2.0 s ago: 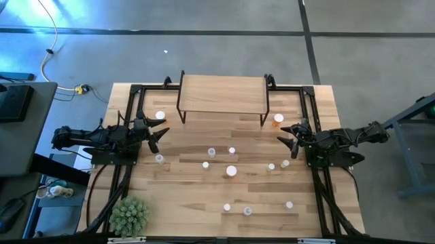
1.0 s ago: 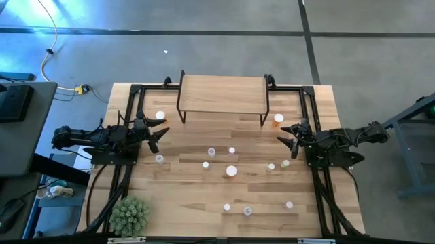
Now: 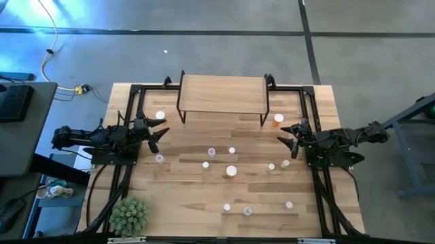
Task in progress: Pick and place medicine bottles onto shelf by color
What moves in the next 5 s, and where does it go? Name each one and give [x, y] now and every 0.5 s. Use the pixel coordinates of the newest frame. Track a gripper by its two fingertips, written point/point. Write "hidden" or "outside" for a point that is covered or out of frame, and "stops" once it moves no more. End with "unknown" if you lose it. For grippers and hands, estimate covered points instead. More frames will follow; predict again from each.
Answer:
robot's left gripper: [166, 121]/[170, 128] [167, 122]/[170, 129] [168, 123]/[171, 133] [166, 122]/[167, 134] [165, 116]/[167, 128] [165, 130]/[170, 140] [159, 143]/[166, 149] [156, 150]/[164, 156] [155, 154]/[163, 161] [156, 156]/[164, 163] [157, 158]/[163, 162]

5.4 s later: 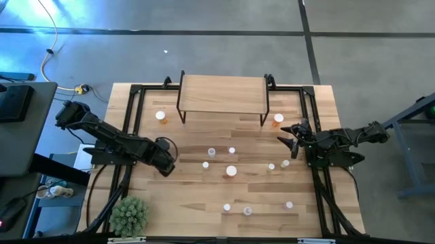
white bottle with clear cap: hidden hidden hidden [186, 62] hidden hidden hidden [191, 81] [191, 81] [191, 81] hidden
robot's left gripper: [158, 159]/[162, 163] [176, 147]/[179, 152] [187, 108]/[190, 113] [180, 59]/[185, 62] [185, 63]/[190, 65] [187, 77]/[192, 79] [188, 80]/[193, 83] [187, 79]/[193, 83] [189, 76]/[196, 80] [193, 65]/[200, 69] [200, 78]/[205, 84]

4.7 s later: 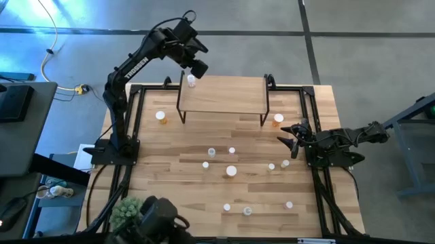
robot's left gripper: [195, 67]/[202, 72] [205, 88]/[209, 95] [213, 118]/[215, 126] [214, 139]/[214, 148] [210, 157]/[210, 166] [207, 165]/[208, 174] [211, 161]/[211, 170] [212, 158]/[213, 167] stops
robot's right gripper: [277, 137]/[280, 129] [277, 137]/[280, 129] [277, 137]/[280, 129] [277, 137]/[280, 129] [277, 137]/[280, 129] [277, 137]/[280, 129] [277, 136]/[280, 127] [278, 135]/[280, 126] [274, 143]/[275, 133] [269, 155]/[270, 146] [269, 164]/[269, 154]

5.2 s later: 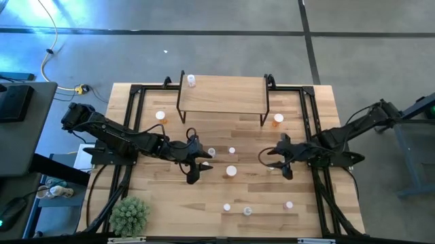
small beige bottle with white cap: [271, 168] [271, 168] [271, 168] [271, 168] [271, 168] [267, 166] [262, 164] [252, 123] [273, 73] hidden hidden
robot's right gripper: [267, 165]/[267, 155] [270, 167]/[271, 158] [270, 169]/[272, 159] [270, 170]/[272, 161] [269, 169]/[271, 161] [270, 168]/[271, 164] [261, 165]/[262, 160] [250, 123]/[252, 119] [270, 75]/[274, 73] [263, 73]/[267, 70] [250, 82]/[254, 80]

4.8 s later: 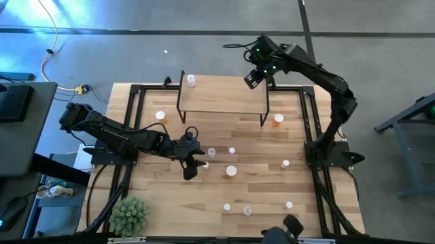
robot's left gripper: [205, 154]/[206, 163] [205, 155]/[206, 164] [205, 154]/[206, 164] [205, 154]/[206, 163] [205, 154]/[206, 163] [205, 154]/[206, 163] [206, 154]/[207, 163] [209, 161]/[208, 171] [215, 177]/[212, 188] [224, 189]/[220, 200] [227, 200]/[223, 211]
robot's right gripper: [252, 79]/[256, 76] [251, 85]/[254, 83] [251, 86]/[255, 83] [251, 85]/[256, 81] [258, 84]/[263, 80] [271, 101]/[275, 95] [275, 119]/[278, 114] [271, 137]/[274, 132] [267, 133]/[269, 127] stops

